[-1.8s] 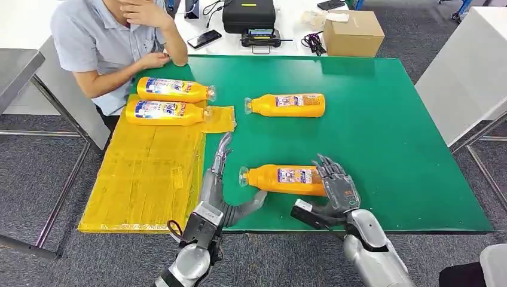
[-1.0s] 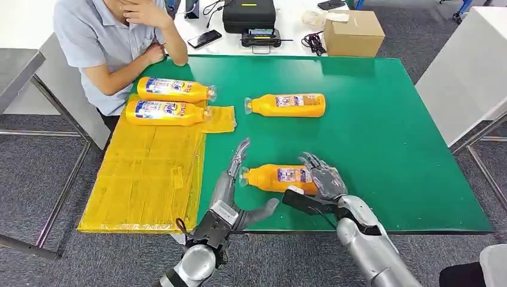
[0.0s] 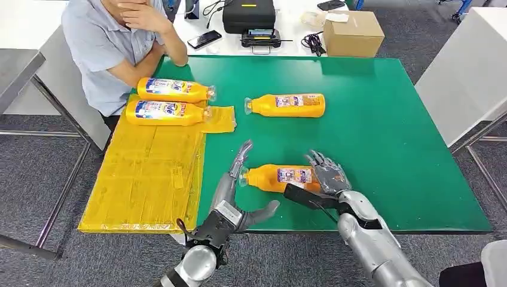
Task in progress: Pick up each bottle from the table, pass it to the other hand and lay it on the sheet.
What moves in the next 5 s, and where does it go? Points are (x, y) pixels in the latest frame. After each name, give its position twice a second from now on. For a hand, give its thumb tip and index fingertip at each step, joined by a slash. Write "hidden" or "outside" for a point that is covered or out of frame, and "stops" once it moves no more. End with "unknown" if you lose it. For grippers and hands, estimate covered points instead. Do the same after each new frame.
orange detergent bottle: (288, 179) (298, 169) (305, 170) (295, 165) (278, 157) (276, 160) (271, 165) (255, 176) (250, 177) (250, 176) (246, 181)
left robot hand: (278, 202)/(251, 142) (282, 201)/(256, 140) (282, 199)/(254, 137) (268, 184)/(232, 129) (260, 184)/(230, 141) (266, 193)/(241, 147) (270, 197)/(245, 152) (266, 186)/(236, 150) (263, 180)/(238, 136) (263, 178)/(250, 144) (257, 182)/(246, 157)
right robot hand: (298, 196)/(306, 155) (311, 189)/(316, 159) (319, 191)/(322, 161) (312, 193)/(315, 160) (291, 190)/(299, 154) (287, 193)/(294, 156) (282, 198)/(288, 160) (270, 211)/(272, 170) (264, 210)/(266, 170) (264, 210)/(265, 168) (264, 214)/(265, 173)

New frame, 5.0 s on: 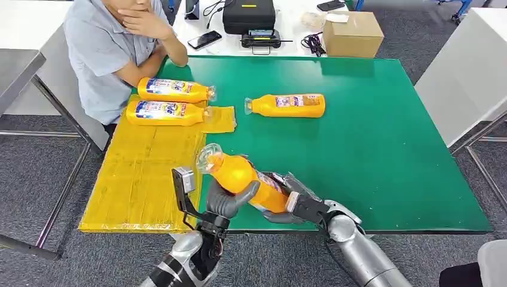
orange detergent bottle: (246, 181) (240, 176) (229, 168) (196, 153) (175, 157) (179, 168) stops
left robot hand: (257, 182)/(246, 157) (251, 175)/(237, 151) (234, 175)/(232, 144) (203, 174)/(215, 135) (190, 170)/(198, 142) (194, 181)/(203, 153) (197, 180)/(203, 147) (201, 181)/(207, 145) (205, 184)/(213, 145) (209, 187)/(218, 145) (231, 184)/(221, 140)
right robot hand: (264, 214)/(265, 173) (262, 212)/(262, 165) (263, 210)/(264, 159) (265, 205)/(268, 152) (261, 202)/(264, 150) (261, 203)/(264, 151) (261, 202)/(264, 149) (263, 202)/(265, 150) (265, 202)/(268, 150) (267, 202)/(270, 151) (280, 194)/(298, 150)
human hand on the left: (161, 45)/(166, 50) (161, 46)/(166, 50) (160, 47)/(165, 51) (159, 48)/(164, 52) (161, 48)/(166, 52) (161, 48)/(166, 52) (161, 48)/(166, 53) (161, 48)/(166, 53) (161, 48)/(166, 53) (161, 48)/(166, 53) (190, 70)/(199, 69)
bystander's hand: outside outside outside (505, 99)/(498, 109) (497, 103)/(486, 116) (474, 118)/(461, 132) (467, 128)/(455, 141) outside outside outside outside

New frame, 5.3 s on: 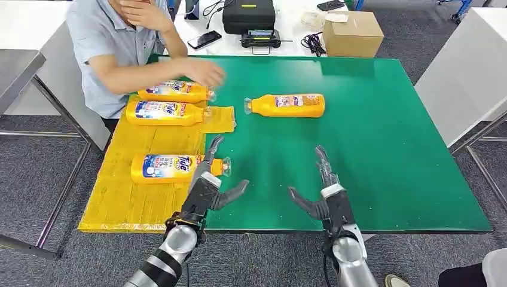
orange detergent bottle: (179, 168) (179, 168) (179, 168) (178, 164) (172, 142) (168, 125) stops
orange detergent bottle: (287, 105) (295, 128) (299, 178) (299, 176) (298, 175) (298, 173) (298, 172) (297, 170) (295, 168) (275, 162) (249, 156)
left robot hand: (246, 182)/(222, 136) (255, 199)/(230, 152) (258, 204)/(232, 153) (266, 213)/(244, 156) (271, 217)/(253, 158) (276, 220)/(262, 160) (279, 221)/(266, 161) (283, 223)/(270, 162) (281, 215)/(265, 157) (253, 181)/(219, 140) (235, 172)/(200, 143)
right robot hand: (289, 189)/(318, 148) (294, 196)/(330, 156) (305, 198)/(332, 155) (315, 193)/(333, 150) (312, 192)/(328, 151) (310, 190)/(324, 152) (308, 188)/(318, 154) (306, 187)/(313, 156) (304, 185)/(308, 157) (287, 183)/(291, 151) (263, 182)/(266, 145)
human hand on the left: (212, 86)/(223, 81) (255, 138)/(274, 128) (243, 178)/(261, 173) (198, 148)/(206, 160) (190, 122)/(197, 137) (184, 98)/(191, 114) (187, 83)/(194, 95) (190, 68)/(197, 76) (194, 55)/(200, 60) (198, 50)/(204, 55) (198, 48)/(204, 53)
human hand on the right: (131, 4)/(120, 1) (143, 8)/(132, 9) (145, 8)/(134, 10) (137, 2)/(125, 0) (134, 2)/(123, 0) (132, 3)/(121, 0) (131, 4)/(120, 3) (130, 5)/(119, 5) (131, 6)/(118, 10) (133, 7)/(117, 14) (125, 4)/(112, 4)

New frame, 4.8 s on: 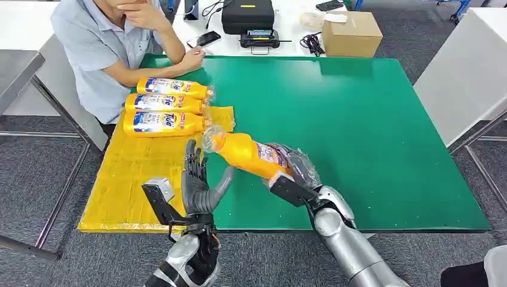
orange detergent bottle: (251, 156) (245, 155) (239, 154) (234, 158) (230, 163) (226, 168) (225, 167) (224, 166) (223, 165) (222, 166) (213, 168)
left robot hand: (231, 169)/(193, 141) (242, 178)/(212, 147) (243, 179)/(211, 145) (239, 178)/(208, 148) (236, 173)/(207, 142) (234, 168)/(207, 136) (237, 168)/(209, 134) (239, 168)/(211, 132) (241, 168)/(215, 134) (240, 169)/(222, 142) (227, 166)/(209, 144)
right robot hand: (265, 182)/(268, 144) (259, 183)/(263, 146) (250, 186)/(255, 147) (245, 190)/(249, 151) (240, 194)/(244, 156) (236, 197)/(240, 159) (234, 196)/(239, 159) (233, 195)/(239, 158) (232, 195)/(237, 157) (232, 196)/(235, 154) (239, 203)/(245, 153)
human hand on the right: (129, 5)/(117, 6) (119, 3)/(105, 0) (115, 6)/(101, 1) (113, 8)/(100, 5) (115, 7)/(102, 3) (116, 6)/(103, 3) (115, 7)/(102, 4) stops

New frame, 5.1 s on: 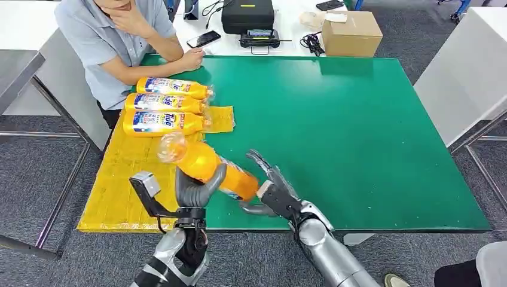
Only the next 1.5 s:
orange detergent bottle: (211, 168) (212, 172) (178, 177) (172, 173)
left robot hand: (223, 166)/(205, 144) (228, 188)/(212, 155) (190, 193)/(199, 161) (189, 189)/(198, 156)
right robot hand: (241, 205)/(248, 153) (258, 216)/(270, 167) stops
bystander's hand: outside (505, 131)/(497, 143) (469, 133)/(458, 148) (456, 138)/(445, 153)

